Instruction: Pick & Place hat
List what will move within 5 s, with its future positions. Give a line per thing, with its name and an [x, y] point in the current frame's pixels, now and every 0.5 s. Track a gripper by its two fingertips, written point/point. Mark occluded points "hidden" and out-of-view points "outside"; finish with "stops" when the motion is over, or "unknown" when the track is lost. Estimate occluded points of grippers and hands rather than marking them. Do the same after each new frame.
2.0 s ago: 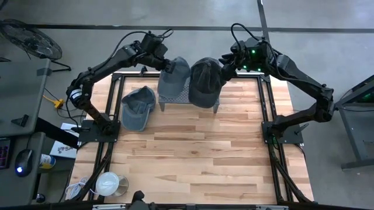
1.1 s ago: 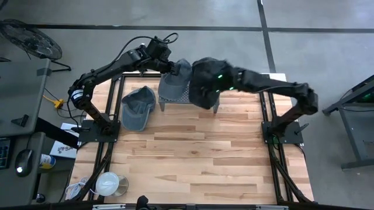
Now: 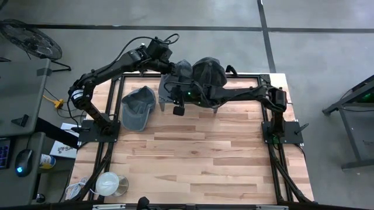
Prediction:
robot's left gripper: [178, 71]/[178, 71] [178, 71]/[178, 71] [179, 73]/[179, 73] [178, 73]/[180, 74] [177, 72]/[182, 74] [177, 73]/[182, 74] [177, 73]/[182, 74] [177, 70]/[182, 71] [171, 64]/[176, 66] [168, 65]/[173, 67] [166, 68]/[170, 72]
robot's right gripper: [168, 96]/[169, 92] [172, 97]/[173, 94] [174, 99]/[174, 96] [174, 100]/[175, 96] [175, 100]/[176, 96] [172, 95]/[173, 92] [169, 92]/[170, 89] [170, 94]/[171, 90] [170, 93]/[171, 90] [171, 89]/[172, 85] [175, 84]/[177, 80]

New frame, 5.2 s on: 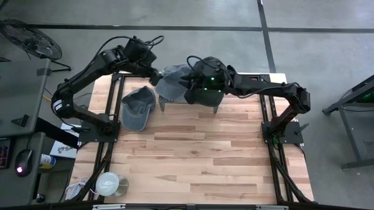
blue denim cap: [137, 108] [137, 108] [137, 108] [137, 108] [137, 108] [138, 110] [139, 114] [152, 122] [166, 131] [190, 122] [207, 110]
robot's left gripper: [159, 73]/[164, 76] [134, 87]/[140, 92] [141, 109]/[147, 112] [143, 112]/[151, 116] [144, 110]/[153, 115] [144, 115]/[148, 118] [141, 125]/[141, 125] [144, 130]/[144, 130] [153, 140]/[153, 140] [177, 135]/[177, 135] [191, 125]/[191, 125]
robot's right gripper: [179, 81]/[181, 78] [201, 67]/[203, 63] [213, 63]/[215, 59] [217, 69]/[219, 65] [219, 68]/[221, 64] [219, 68]/[221, 64] [219, 64]/[221, 60] [221, 73]/[222, 69] [221, 85]/[222, 81] [222, 85]/[222, 81] [234, 84]/[234, 80]

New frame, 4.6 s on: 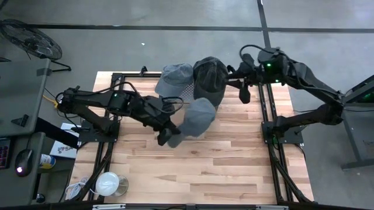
blue denim cap: [195, 120] [210, 107] [213, 104] [216, 102] [217, 105] [216, 104] [218, 97] [220, 88] [222, 80] [210, 73] [209, 72]
robot's left gripper: [179, 133]/[179, 133] [192, 124]/[192, 124] [195, 123]/[195, 123] [201, 118]/[201, 118] [201, 120]/[201, 121] [202, 116]/[202, 117] [202, 105]/[202, 106] [199, 97]/[200, 104] [194, 85]/[196, 94] [207, 80]/[212, 89] [200, 74]/[209, 86]
robot's right gripper: [223, 83]/[224, 79] [236, 84]/[236, 80] [241, 94]/[239, 87] [234, 103]/[231, 91] [226, 104]/[224, 94] [226, 100]/[226, 97] [226, 95]/[226, 95] [233, 89]/[233, 89] [236, 69]/[236, 69] [222, 63]/[222, 63] [218, 61]/[218, 61]

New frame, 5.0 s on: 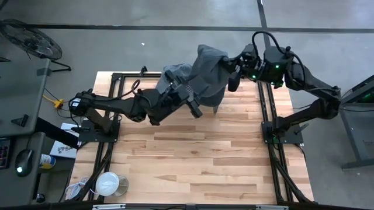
blue denim cap: [209, 72] [201, 73] [198, 75] [198, 77] [195, 77] [188, 73] [181, 69] [173, 70] [168, 74] [170, 76] [172, 77]
robot's left gripper: [200, 74]/[209, 86] [191, 68]/[205, 82] [191, 68]/[205, 81] [193, 71]/[201, 78] [198, 76]/[199, 76] [189, 70]/[189, 70] [175, 65]/[175, 65] [170, 63]/[170, 63] [165, 64]/[165, 64] [170, 65]/[170, 65] [172, 68]/[172, 68]
robot's right gripper: [218, 61]/[218, 61] [207, 61]/[207, 61] [203, 67]/[203, 67] [203, 71]/[203, 71] [202, 73]/[202, 73] [203, 72]/[204, 69] [221, 62]/[227, 55] [226, 66]/[233, 59] [227, 69]/[234, 62] stops

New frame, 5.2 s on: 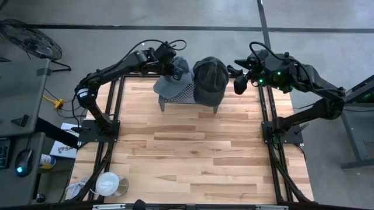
robot's left gripper: [173, 70]/[173, 70] [173, 74]/[173, 74] [174, 76]/[176, 76] [171, 68]/[178, 71] [168, 57]/[173, 62] [160, 66]/[159, 75] [165, 92]/[163, 99] [146, 106]/[144, 111] [145, 111]/[144, 115] [147, 112]/[147, 116] [147, 110]/[147, 116]
robot's right gripper: [227, 69]/[234, 62] [227, 70]/[233, 63] [226, 71]/[232, 64] [226, 72]/[232, 65] [242, 74]/[246, 66] [251, 87]/[251, 77] [236, 102]/[234, 95] [229, 111]/[228, 105] [227, 117]/[226, 112] [227, 122]/[226, 116] [231, 123]/[230, 116]

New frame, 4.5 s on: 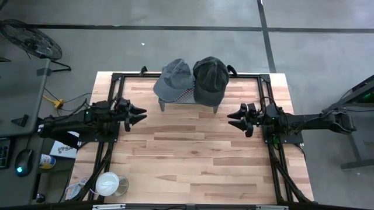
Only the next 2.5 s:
robot's left gripper: [147, 112]/[147, 116] [147, 110]/[147, 116] [147, 107]/[148, 113] [145, 104]/[147, 109] stops

